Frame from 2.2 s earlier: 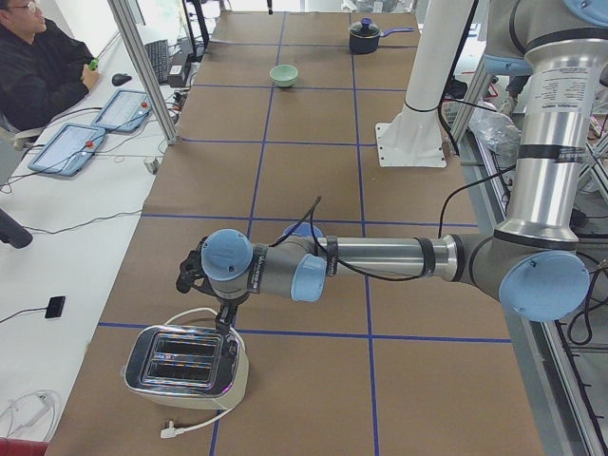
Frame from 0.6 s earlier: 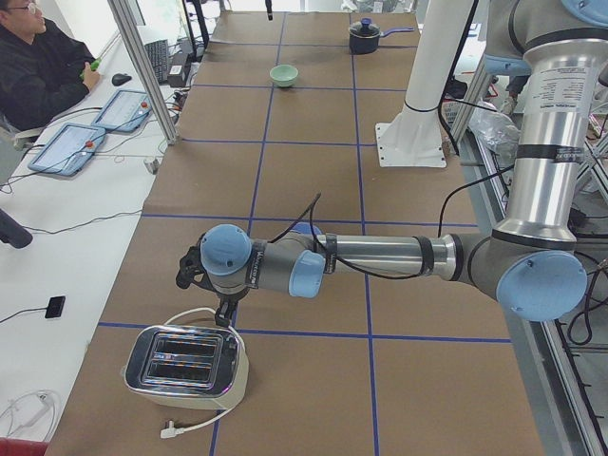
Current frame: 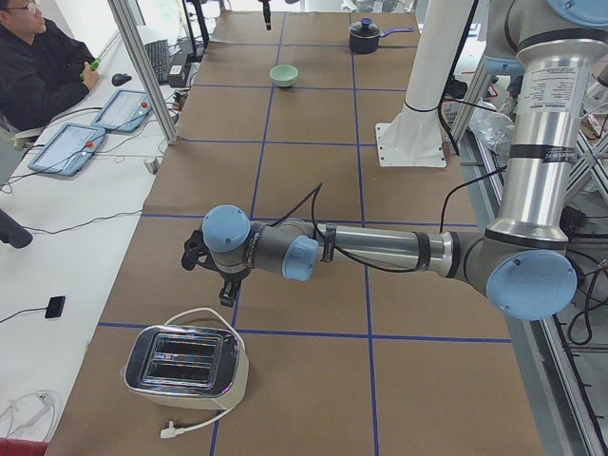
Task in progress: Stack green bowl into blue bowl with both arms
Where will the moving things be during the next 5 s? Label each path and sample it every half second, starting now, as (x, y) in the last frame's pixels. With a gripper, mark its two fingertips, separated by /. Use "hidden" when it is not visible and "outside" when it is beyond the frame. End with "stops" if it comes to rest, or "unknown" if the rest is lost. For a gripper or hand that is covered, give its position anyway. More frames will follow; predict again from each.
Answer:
blue bowl: (303, 239) (303, 239) (303, 239) (303, 239) (303, 239) (303, 239) (303, 239) (303, 239) (303, 239) (305, 232) (309, 215)
robot's left gripper: (233, 298)/(244, 265) (249, 292)/(260, 262) (269, 284)/(278, 256) (280, 273)/(287, 247) (289, 266)/(296, 241) (290, 265)/(297, 240) (290, 264)/(297, 240) (291, 262)/(296, 242) (295, 256)/(297, 250) (298, 253)/(298, 251) (301, 241)/(302, 240)
robot's right gripper: (269, 32)/(268, 24) (270, 41)/(269, 33) (275, 48)/(274, 40) (278, 55)/(277, 47) (280, 59)/(278, 51) (278, 66)/(277, 58) (279, 71)/(277, 64) (279, 74)/(278, 67) (280, 73)/(279, 72) stops

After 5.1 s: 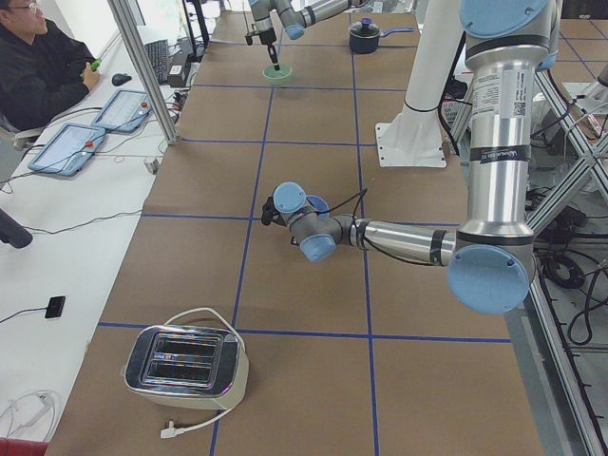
green bowl: (277, 74) (273, 74) (268, 75) (264, 75) (265, 76) (265, 76) (265, 76) (265, 76) (268, 81) (271, 86) (274, 91)
blue bowl: (310, 211) hidden hidden hidden (307, 135) stops
robot's left gripper: (303, 234)/(303, 233) (292, 191)/(293, 190) (297, 155)/(298, 154) (298, 145)/(298, 144) (299, 145)/(299, 144) (302, 147)/(302, 147) (303, 148)/(303, 147) (304, 148)/(304, 147) (304, 153)/(306, 141) (305, 154)/(308, 136) (287, 162)/(290, 141)
robot's right gripper: (278, 72)/(277, 71) (269, 70)/(269, 70) (265, 72)/(265, 72) (266, 73)/(266, 73) (266, 74)/(266, 74) (266, 74)/(266, 74) (266, 74)/(266, 74) (266, 74)/(266, 74) (266, 74)/(266, 74) (266, 74)/(266, 74) (275, 87)/(275, 87)

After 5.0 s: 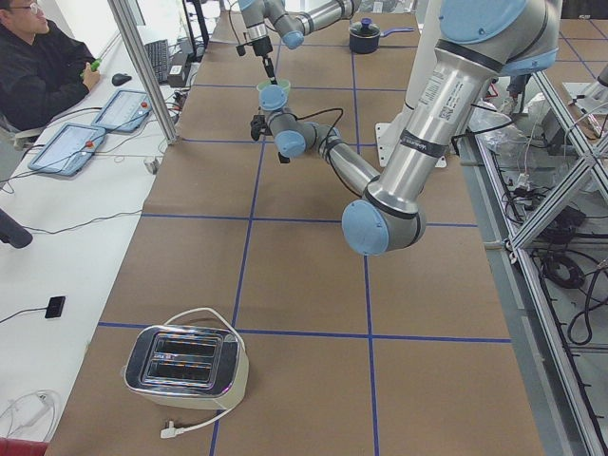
green bowl: (274, 90) (285, 101) (297, 113) (309, 124) (309, 125) (308, 126) stops
robot's left gripper: (288, 161)/(291, 140) (260, 198)/(266, 174) (245, 229)/(254, 203) (233, 240)/(243, 212) (222, 270)/(236, 239) (223, 292)/(238, 260) stops
robot's right gripper: (274, 87)/(274, 87) (287, 106)/(287, 106) (299, 115)/(299, 115) (308, 119)/(308, 119) (309, 120)/(309, 120) (306, 120)/(306, 119) (303, 120)/(303, 120) (305, 122)/(305, 121) (305, 122)/(305, 121) (305, 123)/(304, 117) (286, 101)/(286, 94)

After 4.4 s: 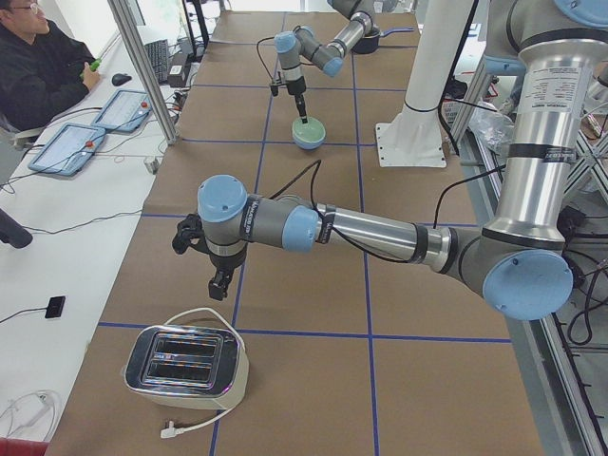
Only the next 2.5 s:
robot's right gripper: (305, 123)/(304, 118) (291, 107)/(290, 99) (262, 63)/(263, 57) (253, 31)/(253, 23) (258, 16)/(257, 7) (262, 16)/(260, 7)

